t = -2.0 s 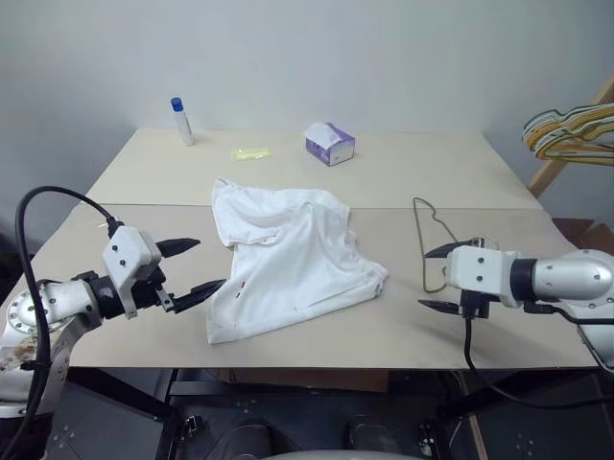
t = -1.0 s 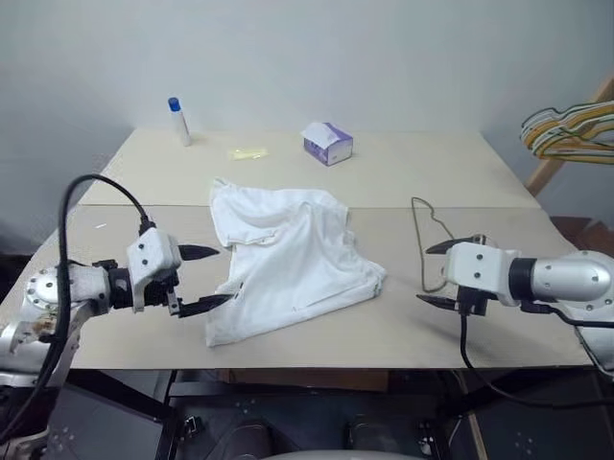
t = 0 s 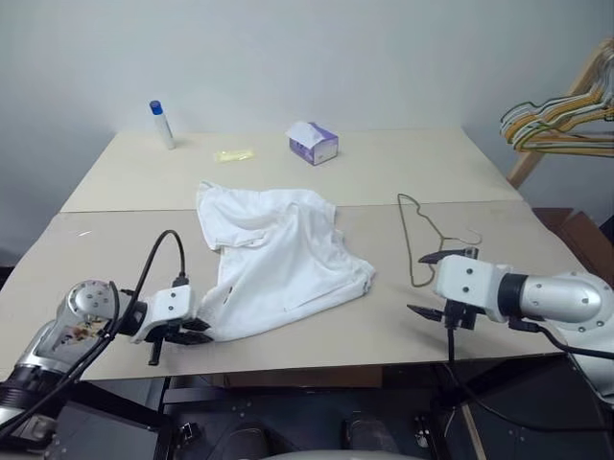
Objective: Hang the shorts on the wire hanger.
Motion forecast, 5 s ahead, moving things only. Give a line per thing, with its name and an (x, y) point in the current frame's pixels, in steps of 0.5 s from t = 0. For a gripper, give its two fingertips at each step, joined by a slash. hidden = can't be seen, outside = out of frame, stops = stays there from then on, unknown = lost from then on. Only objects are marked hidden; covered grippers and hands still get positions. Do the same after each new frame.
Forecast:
white shorts: (278, 259) (277, 253) (274, 249) (274, 248) (274, 266) (272, 292) (274, 303) (271, 307) (263, 309) (265, 307) (273, 299)
green wire hanger: (430, 240) (430, 240) (430, 240) (430, 240) (436, 242) (440, 244) (441, 245) (434, 241) (424, 237) stops
left gripper: (211, 327)/(214, 339) (205, 304)/(209, 311) (199, 287)/(203, 296) (194, 293)/(199, 301) (184, 336)/(187, 345) (179, 386)/(182, 399) (170, 364)/(181, 420) (225, 286)/(229, 329) (247, 283)/(249, 323) (250, 290)/(252, 331) (251, 290)/(253, 330)
right gripper: (417, 262)/(407, 306) (386, 261)/(380, 301) (362, 254)/(365, 290) (360, 272)/(361, 280) (372, 291)/(373, 297) (380, 310)/(383, 318) (382, 324)/(397, 362) (345, 237)/(328, 260) (338, 224)/(322, 237) (336, 239)/(333, 242) (344, 230)/(341, 235)

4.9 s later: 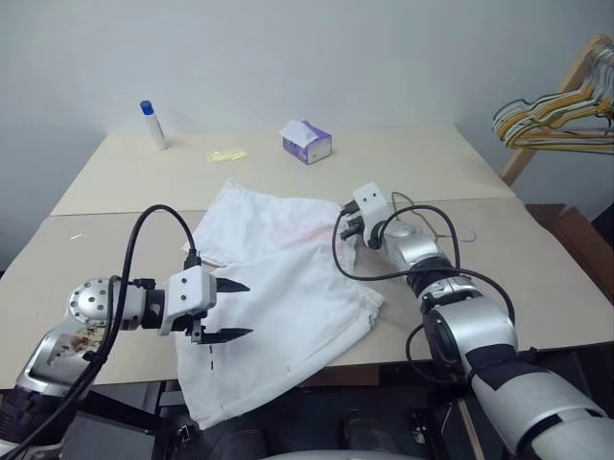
green wire hanger: (423, 237) (423, 237) (429, 239) (422, 237) (387, 210) (352, 183) (323, 160) (317, 162) (305, 158) (285, 156) (281, 146)
left gripper: (250, 289)/(253, 330) (251, 291)/(254, 333) (250, 289)/(253, 330) (261, 278)/(264, 320) (275, 234)/(278, 263) (289, 190)/(292, 205) (296, 151)/(299, 155) (290, 150)/(293, 153) (274, 145)/(276, 149) (242, 142)/(245, 146) (232, 131)/(236, 135)
right gripper: (343, 231)/(341, 236) (347, 227)/(343, 231) (409, 213)/(390, 225) (398, 250)/(393, 252) (379, 237)/(374, 240) (359, 225)/(355, 227) (343, 214)/(340, 217) (341, 209)/(329, 225) (349, 209)/(330, 240) (371, 236)/(365, 258) (334, 259)/(333, 276)

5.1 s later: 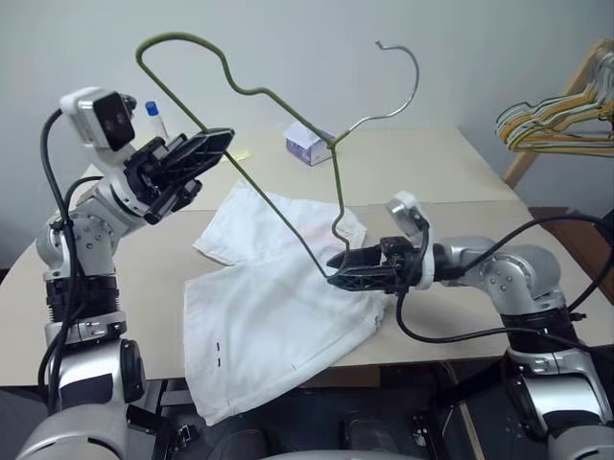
green wire hanger: (280, 144) (285, 147) (282, 155) (280, 156) (278, 148) (291, 142) (314, 137) (375, 209) (429, 269) (420, 274) (406, 270)
left gripper: (230, 129)/(234, 133) (237, 132)/(241, 136) (238, 133)/(242, 137) (237, 140)/(241, 144) (233, 136)/(237, 140) (240, 155)/(245, 165) (252, 190)/(261, 212) (242, 232)/(257, 262) (270, 245)/(278, 285) (274, 254)/(280, 296) (273, 256)/(279, 299)
right gripper: (326, 264)/(326, 280) (321, 258)/(324, 275) (322, 264)/(320, 267) (321, 257)/(318, 267) (313, 262)/(311, 274) (316, 253)/(315, 261) (328, 242)/(326, 247) (386, 271)/(383, 275) (436, 317)/(435, 321) (432, 321)/(430, 325) (425, 319)/(423, 323)

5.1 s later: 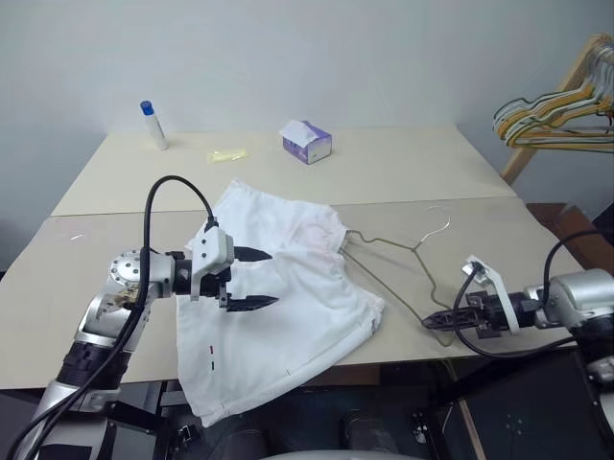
white shorts: (270, 299) (271, 298) (272, 296) (270, 293) (262, 303) (257, 305) (252, 307) (251, 305) (251, 300) (248, 296) (251, 291)
green wire hanger: (403, 269) (386, 256) (368, 242) (347, 220) (309, 228) (293, 228) (281, 227) (278, 219) (276, 185) (278, 173) (280, 166)
left gripper: (272, 257)/(279, 299) (273, 257)/(281, 299) (274, 257)/(282, 298) (263, 229)/(275, 272) (230, 139)/(247, 185) (240, 177)/(245, 213) (246, 208)/(245, 233) (237, 206)/(244, 221) (233, 183)/(241, 195) (232, 173)/(240, 185) (229, 168)/(239, 180)
right gripper: (424, 319)/(422, 323) (407, 302)/(406, 306) (390, 287)/(389, 291) (369, 271)/(367, 274) (352, 268)/(350, 272) (344, 263)/(342, 267) (337, 257)/(335, 261) (346, 239)/(340, 248) (390, 186)/(367, 212) (351, 233)/(341, 247) (326, 265)/(326, 270)

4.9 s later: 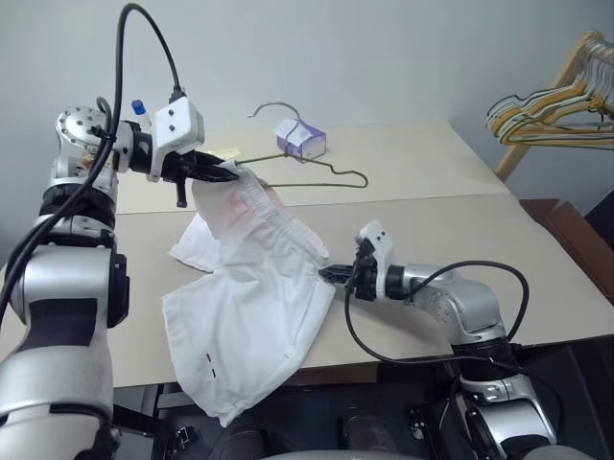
white shorts: (246, 292) (271, 285) (285, 284) (287, 285) (291, 273) (294, 271) (294, 272) (297, 274) (299, 275) (301, 270) (334, 249)
green wire hanger: (280, 164) (279, 175) (281, 186) (276, 197) (279, 196) (280, 191) (281, 190) (284, 193) (289, 191) (304, 183) (387, 172)
left gripper: (230, 166)/(240, 177) (226, 177)/(236, 190) (226, 186)/(236, 199) (223, 198)/(231, 209) (228, 195)/(236, 207) (229, 189)/(237, 201) (229, 189)/(237, 201) (231, 189)/(241, 203) (236, 178)/(246, 200) (240, 155)/(247, 192) (234, 136)/(252, 179)
right gripper: (319, 270)/(319, 275) (354, 244)/(354, 248) (375, 229)/(375, 232) (380, 224)/(380, 228) (362, 193)/(361, 196) (352, 189)/(346, 203) (347, 191)/(337, 217) (344, 199)/(333, 223) (346, 202)/(334, 219) (353, 209)/(346, 217) (403, 205)/(399, 210)

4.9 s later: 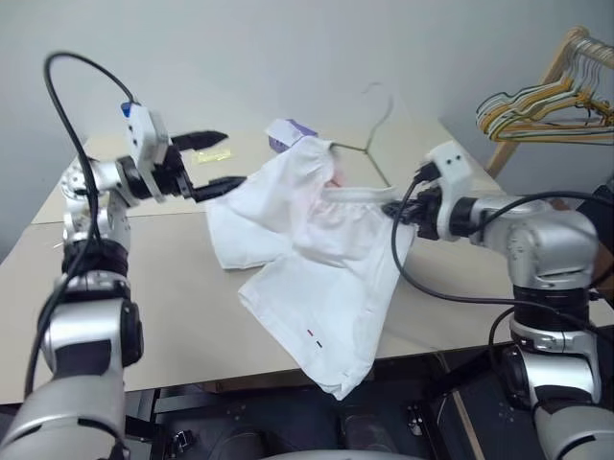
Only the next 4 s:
white shorts: (315, 252) (411, 239) (453, 244) (496, 250) (530, 257) (530, 259) (530, 260) (547, 275) (564, 289)
green wire hanger: (355, 166) (513, 197) hidden hidden hidden hidden hidden hidden hidden
left gripper: (228, 136)/(247, 178) (255, 137)/(273, 182) (263, 143)/(282, 188) (270, 148)/(290, 194) (276, 152)/(296, 198) (277, 152)/(295, 198) (266, 155)/(287, 198) (235, 189)/(260, 224) (216, 215)/(243, 245)
right gripper: (386, 204)/(382, 209) (473, 209)/(469, 213) outside outside outside outside (568, 96)/(537, 111) (502, 145)/(467, 176) (447, 195)/(409, 233)

